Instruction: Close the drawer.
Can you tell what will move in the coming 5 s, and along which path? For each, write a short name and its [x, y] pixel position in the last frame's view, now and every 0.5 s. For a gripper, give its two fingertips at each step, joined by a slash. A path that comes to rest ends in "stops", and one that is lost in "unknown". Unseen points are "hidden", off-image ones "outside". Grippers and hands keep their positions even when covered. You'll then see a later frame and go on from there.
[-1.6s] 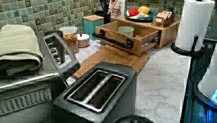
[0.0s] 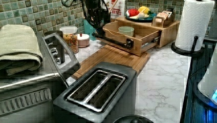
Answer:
wooden drawer with black handle: [127, 36] [127, 36] [127, 36] [127, 36] [128, 36] [130, 35] [134, 33] [139, 31] [144, 29] stops
small light green bowl: [126, 32] [126, 32] [126, 32] [126, 32] [127, 32] [129, 31] [132, 30] hidden hidden hidden hidden
black robot gripper: [100, 36]/[101, 36] [97, 45]/[99, 44] [98, 46]/[100, 45] [97, 46]/[99, 46] [102, 45]/[104, 44] [106, 43]/[108, 42] [111, 41]/[113, 41] [118, 38]/[120, 38] [126, 35]/[128, 35] stops

